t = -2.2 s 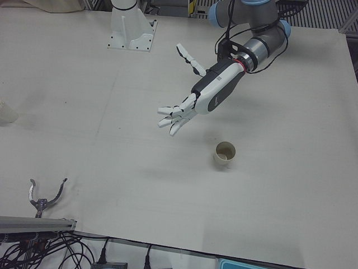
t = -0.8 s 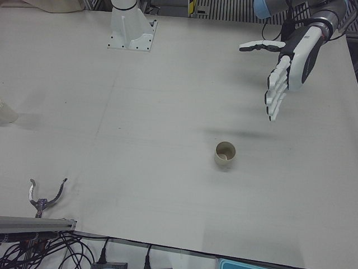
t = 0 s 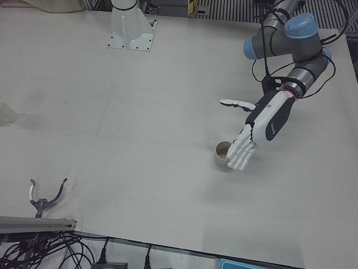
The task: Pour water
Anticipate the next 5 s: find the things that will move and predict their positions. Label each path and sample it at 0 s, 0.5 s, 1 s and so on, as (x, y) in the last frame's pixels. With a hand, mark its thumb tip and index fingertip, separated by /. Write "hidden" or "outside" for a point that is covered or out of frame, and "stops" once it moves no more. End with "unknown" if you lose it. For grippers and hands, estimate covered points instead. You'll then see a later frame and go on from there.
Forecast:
right robot hand: (220, 102)/(229, 163) (230, 113)/(239, 170) (239, 124)/(250, 178) (241, 131)/(251, 182) (234, 133)/(242, 184) (228, 134)/(233, 186) (224, 136)/(228, 186) (221, 136)/(223, 185) (217, 133)/(219, 182) (217, 136)/(216, 173) (217, 139)/(214, 163)

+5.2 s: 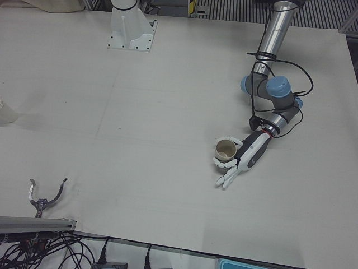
beige cup: (225, 151) (230, 144) (235, 137) (240, 130) (242, 128) (243, 125) (245, 123) (248, 120) (248, 118) stops
right robot hand: (216, 140)/(214, 159) (220, 134)/(218, 153) (223, 129)/(222, 146) (227, 123)/(226, 140) (228, 120)/(227, 137) (229, 118)/(229, 134) (231, 115)/(230, 132) (233, 113)/(233, 129) (233, 111)/(233, 127) (232, 110)/(232, 126) (231, 109)/(231, 125)

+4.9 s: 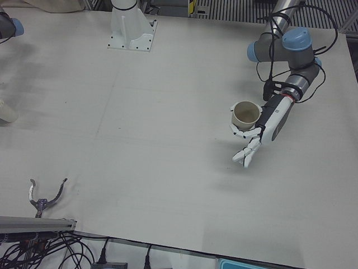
beige cup: (246, 116) (246, 116) (247, 116) (247, 117) (250, 115) (251, 114) (252, 113) (252, 113) (253, 113) (253, 114) (250, 114)
right robot hand: (231, 109)/(230, 125) (231, 109)/(231, 125) (232, 109)/(232, 125) (232, 109)/(232, 126) (235, 108)/(235, 124) (237, 107)/(236, 123) (238, 106)/(238, 122) (238, 106)/(238, 122) (238, 107)/(238, 123) (238, 107)/(238, 123) (235, 107)/(235, 123)
left robot hand: outside outside outside outside outside outside (5, 94)/(0, 126) (10, 93)/(0, 125) (11, 94)/(0, 123) (13, 96)/(0, 120) (13, 97)/(0, 117)

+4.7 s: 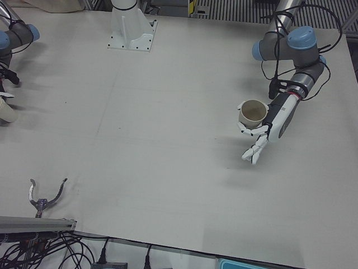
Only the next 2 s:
beige cup: (253, 114) (247, 113) (241, 113) (235, 113) (142, 99)
off-white cup: (6, 112) (4, 109) (3, 107) (2, 104) hidden
right robot hand: (238, 108)/(238, 123) (233, 107)/(233, 123) (227, 107)/(227, 123) (222, 106)/(221, 122) (133, 93)/(127, 109)
left robot hand: (14, 96)/(0, 119) (13, 97)/(0, 116) (11, 98)/(0, 112) (10, 99)/(0, 109) outside

